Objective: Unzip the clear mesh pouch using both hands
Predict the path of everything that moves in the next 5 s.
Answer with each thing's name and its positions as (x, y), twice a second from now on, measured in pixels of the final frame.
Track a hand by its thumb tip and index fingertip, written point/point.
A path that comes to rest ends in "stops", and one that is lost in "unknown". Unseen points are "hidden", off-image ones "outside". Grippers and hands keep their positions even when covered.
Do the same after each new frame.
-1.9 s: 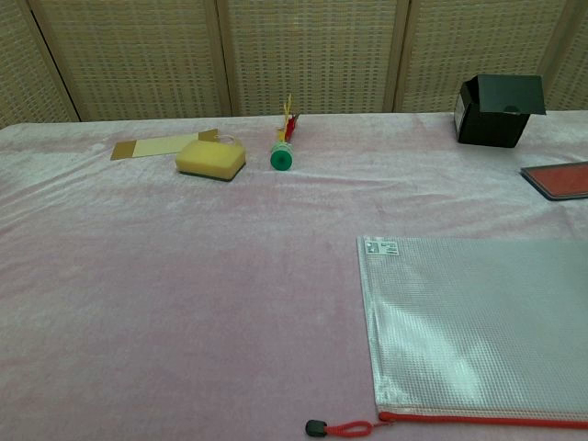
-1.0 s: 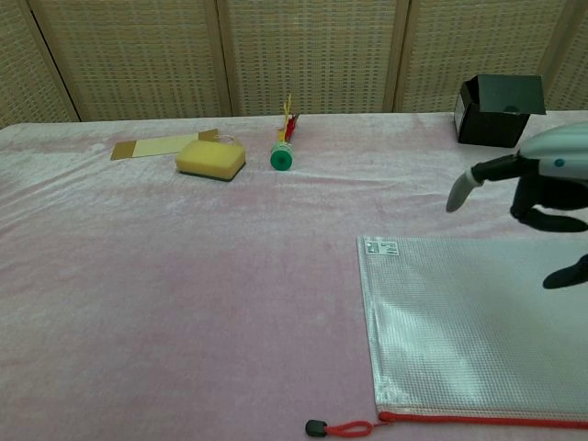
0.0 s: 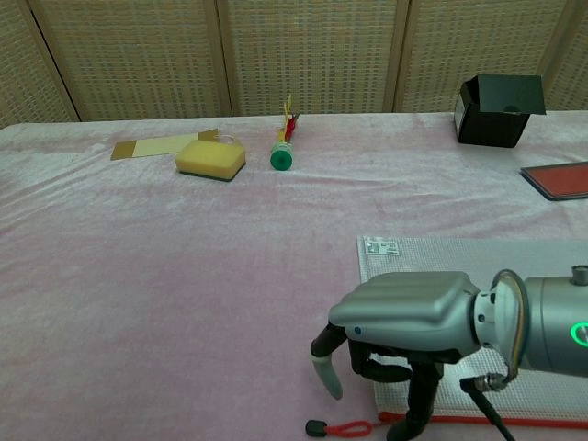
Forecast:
clear mesh pouch with red zipper: (492, 327) (492, 327) (492, 327) (491, 326) (490, 321) (484, 303) (450, 261) (386, 230) (379, 230) stops
right robot hand: (390, 438)/(339, 398) (356, 436)/(326, 413) (361, 433)/(344, 416) (358, 429)/(347, 417) (345, 403)/(339, 395) (327, 322)/(324, 315) (306, 159)/(301, 156) (267, 49)/(263, 51) (266, 55)/(263, 57) (266, 42)/(263, 44) (270, 41)/(267, 43)
left robot hand: outside outside outside outside outside outside outside outside (59, 169)/(106, 40) (169, 177)/(207, 90) (228, 168)/(260, 98)

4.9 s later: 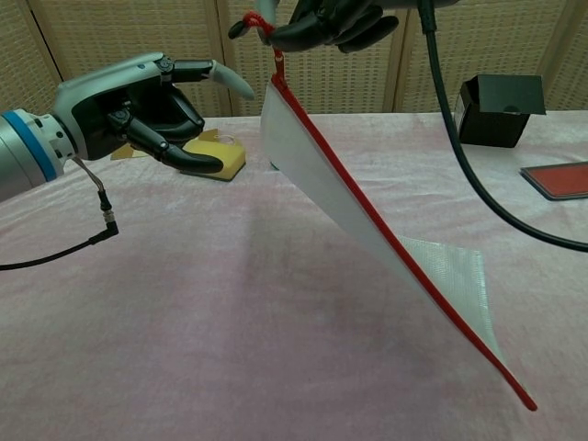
clear mesh pouch with red zipper: (379, 224) (375, 230) (377, 237) (367, 207) (336, 171) (313, 151) (291, 147) (288, 130) (286, 111) (277, 86) (267, 73)
right robot hand: (269, 38)/(266, 40) (272, 54)/(268, 55) (276, 51)/(275, 51) (283, 51)/(281, 51) (294, 55)/(290, 53) (294, 65)/(288, 61) (301, 82)/(294, 78) (311, 98)/(305, 94) (326, 116)/(320, 112) (365, 151)/(358, 147) (396, 180)/(389, 175)
left robot hand: (221, 166)/(254, 97) (256, 175)/(285, 102) (273, 175)/(287, 124) (281, 147)/(282, 116) (267, 107)/(261, 89) (254, 78)/(245, 66) (246, 61)/(237, 51) (238, 32)/(229, 24) (222, 5)/(215, 4) outside outside

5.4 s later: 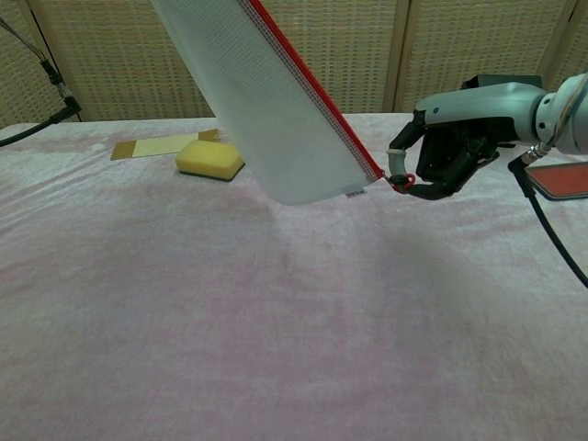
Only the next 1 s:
clear mesh pouch with red zipper: (259, 78) (222, 69) (179, 196)
right robot hand: (406, 189)/(400, 185) (439, 212)/(375, 124) (541, 149)/(485, 40)

